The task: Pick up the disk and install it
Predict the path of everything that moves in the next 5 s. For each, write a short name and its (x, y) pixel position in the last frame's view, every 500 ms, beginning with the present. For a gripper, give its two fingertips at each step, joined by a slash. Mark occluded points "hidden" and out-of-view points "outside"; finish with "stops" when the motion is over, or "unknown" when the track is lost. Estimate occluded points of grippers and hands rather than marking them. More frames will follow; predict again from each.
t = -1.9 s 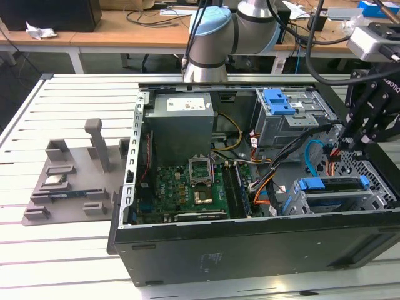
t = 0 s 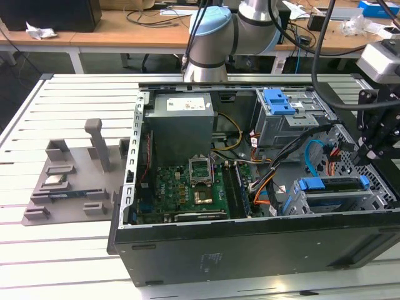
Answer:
black robot gripper: (351, 160)/(356, 164) (351, 160)/(356, 164) (351, 158)/(358, 166) (349, 156)/(361, 169) (343, 148)/(354, 161) (337, 141)/(348, 153) (336, 139)/(346, 151) (338, 146)/(344, 152) (340, 148)/(343, 152) (339, 151)/(342, 154) (338, 154)/(341, 157)

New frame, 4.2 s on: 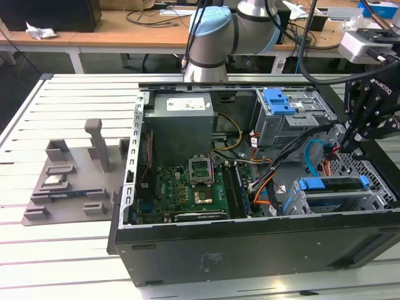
multicolored SATA power cable: (333, 157) (332, 159) (331, 161) (332, 162) (333, 164) (334, 166) (336, 168) stops
black robot gripper: (340, 149)/(343, 152) (339, 152)/(342, 155) (338, 155)/(341, 158) (339, 159)/(342, 162) (340, 164)/(343, 167) (341, 168)/(344, 171) (342, 172)/(345, 175) (342, 175)/(345, 178) (341, 177)/(344, 180) stops

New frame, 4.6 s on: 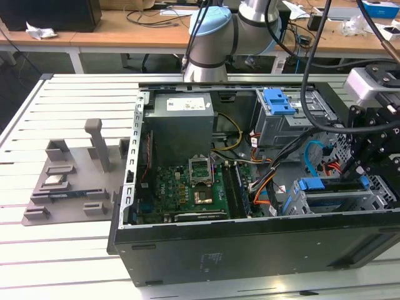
black robot gripper: (340, 178)/(343, 181) (339, 178)/(342, 181) (340, 176)/(343, 179) (343, 170)/(346, 173) (346, 164)/(350, 168) (349, 159)/(353, 162) (350, 155)/(355, 161) (349, 154)/(357, 162) (349, 152)/(358, 164) (348, 151)/(359, 165) (330, 145)/(340, 159)

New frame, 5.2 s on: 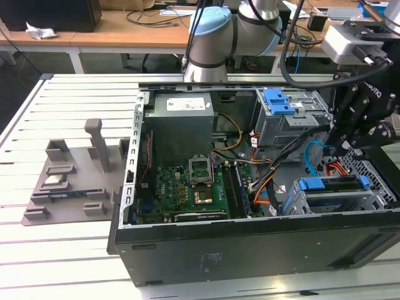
blue SATA data cable: (314, 155) (314, 155) (314, 155) (314, 156) (315, 158) (317, 161) (319, 162) stops
black robot gripper: (323, 143)/(332, 156) (319, 145)/(328, 159) (317, 148)/(325, 160) (318, 152)/(324, 159) (320, 158)/(324, 162) (324, 166)/(327, 169) (327, 173)/(330, 176) (329, 177)/(332, 180) stops

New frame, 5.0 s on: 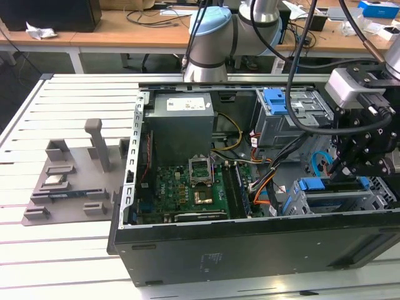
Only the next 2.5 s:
black robot gripper: (329, 178)/(332, 181) (329, 179)/(332, 182) (328, 179)/(331, 183) (328, 180)/(331, 184) (332, 170)/(336, 174) (337, 161)/(341, 165)

